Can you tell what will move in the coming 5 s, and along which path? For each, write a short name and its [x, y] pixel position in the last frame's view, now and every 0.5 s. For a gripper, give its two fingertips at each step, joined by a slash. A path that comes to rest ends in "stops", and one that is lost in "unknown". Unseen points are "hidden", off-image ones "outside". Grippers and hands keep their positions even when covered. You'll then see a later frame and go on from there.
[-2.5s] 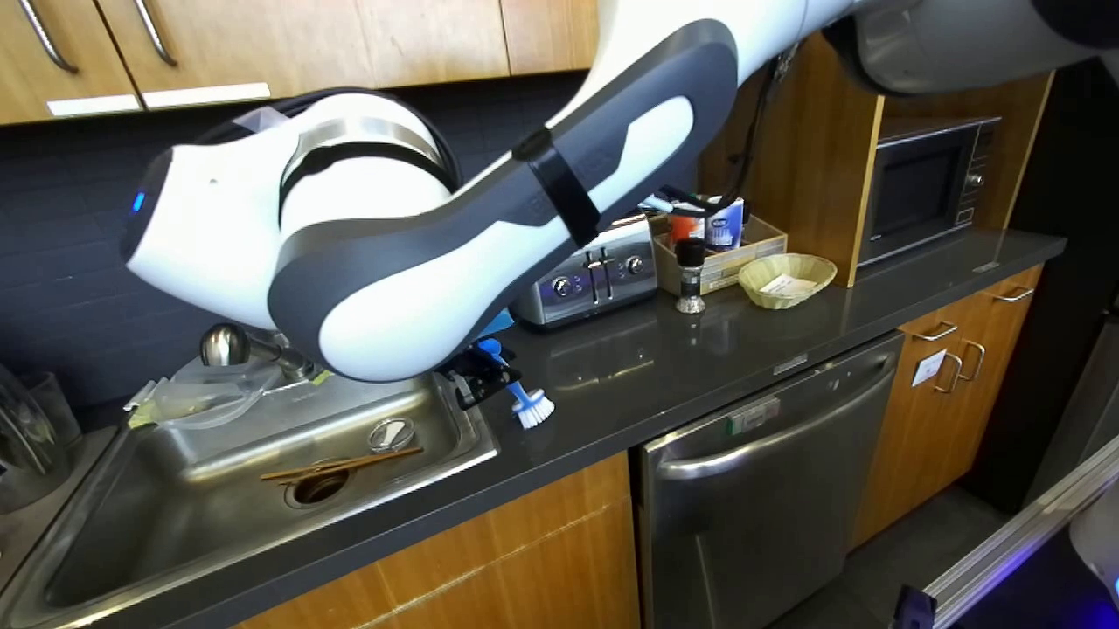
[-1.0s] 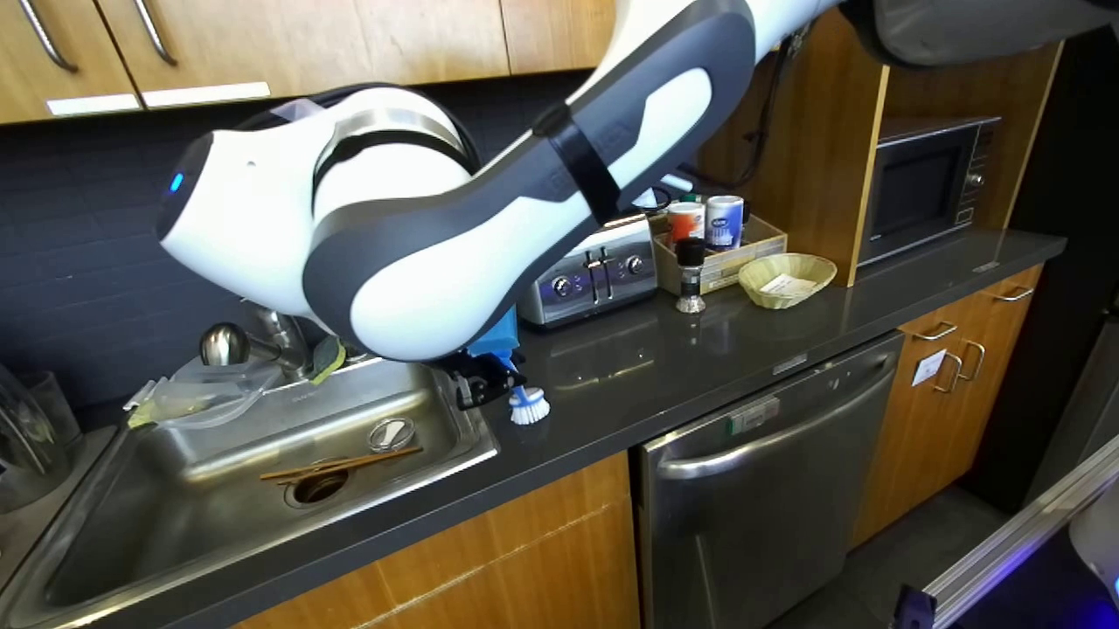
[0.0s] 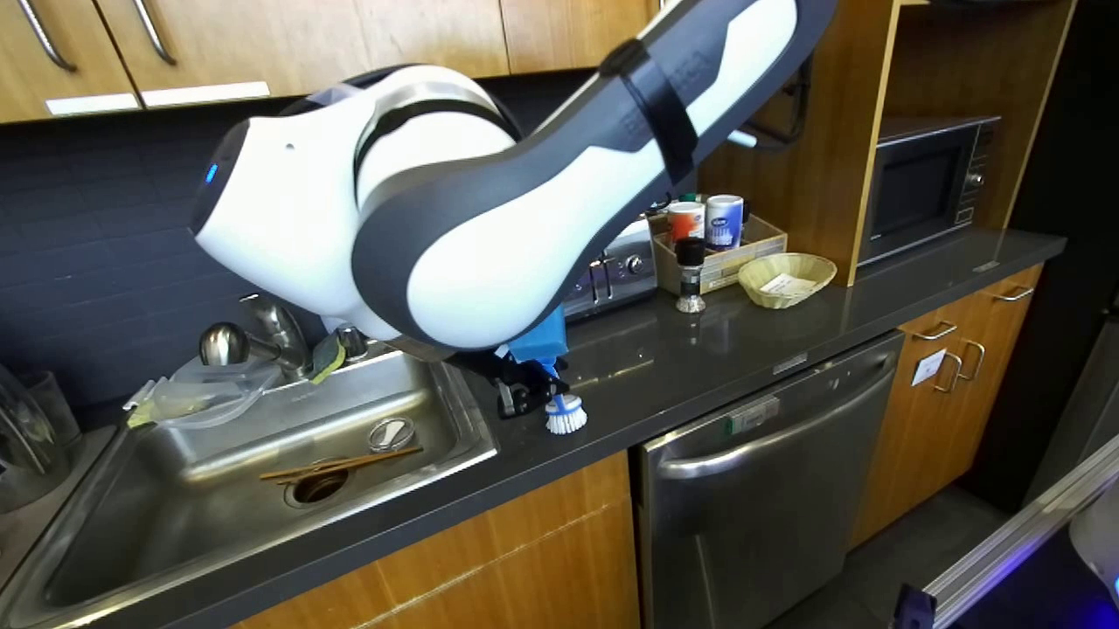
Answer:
blue and white dish brush: [554, 390] [541, 395] [507, 407] [506, 403] [517, 396] [538, 389] [549, 384] [560, 378] [566, 376] [556, 390] [533, 397]
gripper: [560, 371]/[561, 389] [545, 377]/[547, 396] [515, 386]/[519, 404] [510, 384]/[514, 403] [533, 371]/[536, 389] [561, 365]/[563, 382] [581, 361]/[582, 378] [593, 349]/[594, 366] [594, 352]/[595, 369] [583, 366]/[585, 384] [558, 369]/[560, 387]

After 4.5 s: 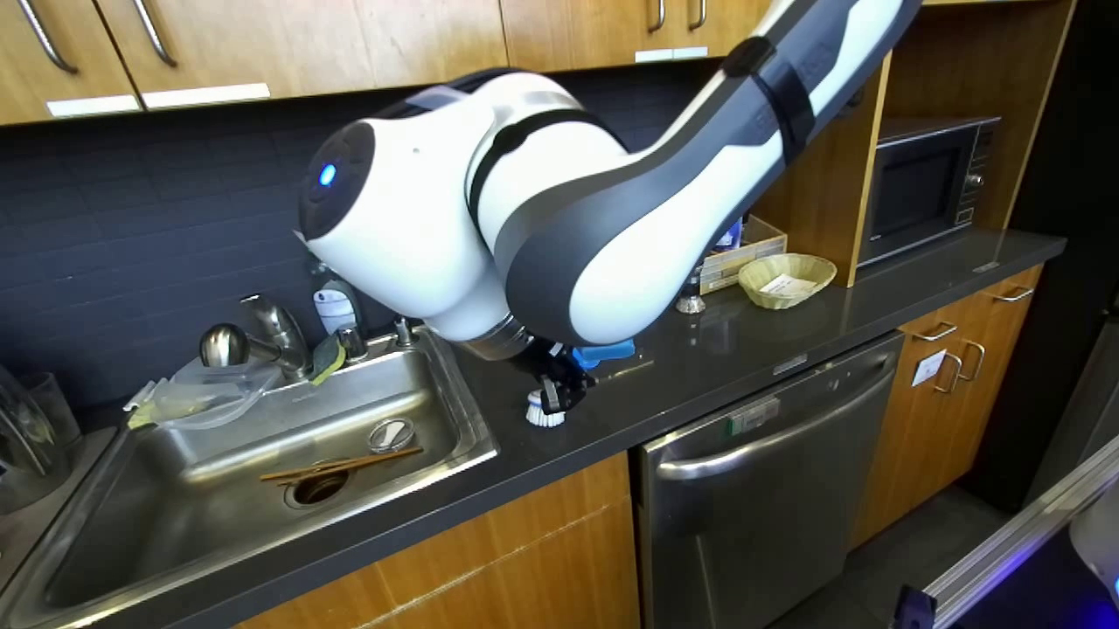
blue and white dish brush: [558, 390] [535, 396] [512, 386] [500, 370] [498, 356] [500, 347] [511, 353] [519, 361] [521, 372] [529, 382] [543, 368]
gripper: [584, 365]/[586, 383] [561, 369]/[563, 387] [531, 357]/[533, 374] [523, 341]/[525, 357] [519, 331]/[521, 346] [523, 318]/[523, 333] [530, 326]/[531, 341] [542, 337]/[542, 351] [552, 350]/[552, 364] [563, 365]/[562, 379] [565, 361]/[564, 382]

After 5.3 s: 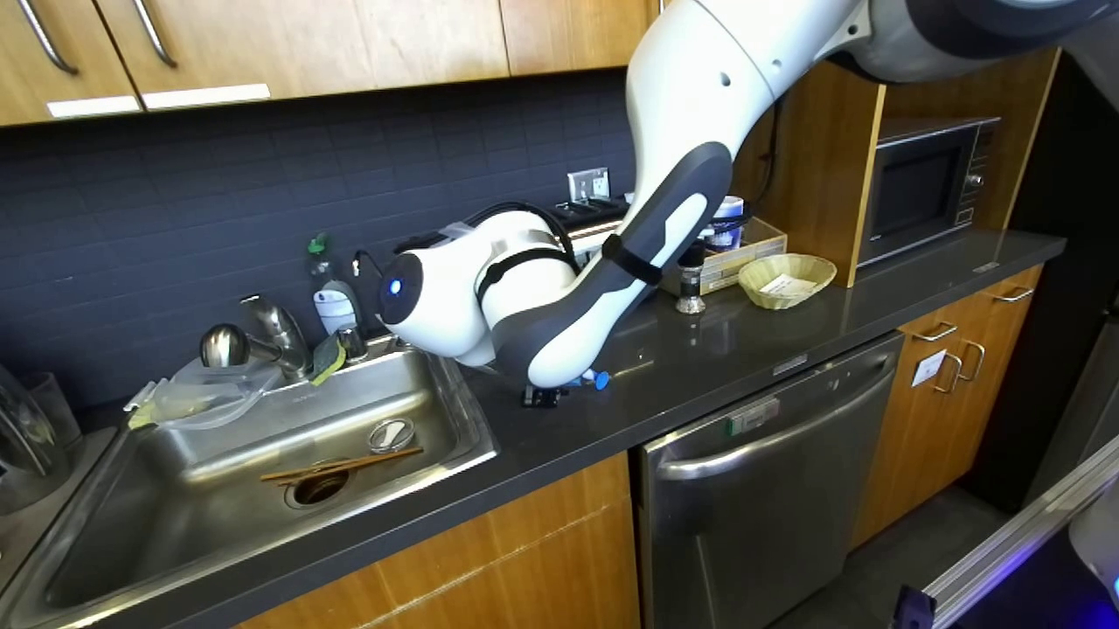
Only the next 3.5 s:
gripper: [564, 351]/[562, 391] [561, 340]/[556, 394] [555, 298]/[544, 351] [582, 284]/[565, 336] [622, 262]/[599, 314] [670, 257]/[643, 306] [716, 266]/[683, 309] [737, 267]/[702, 308]

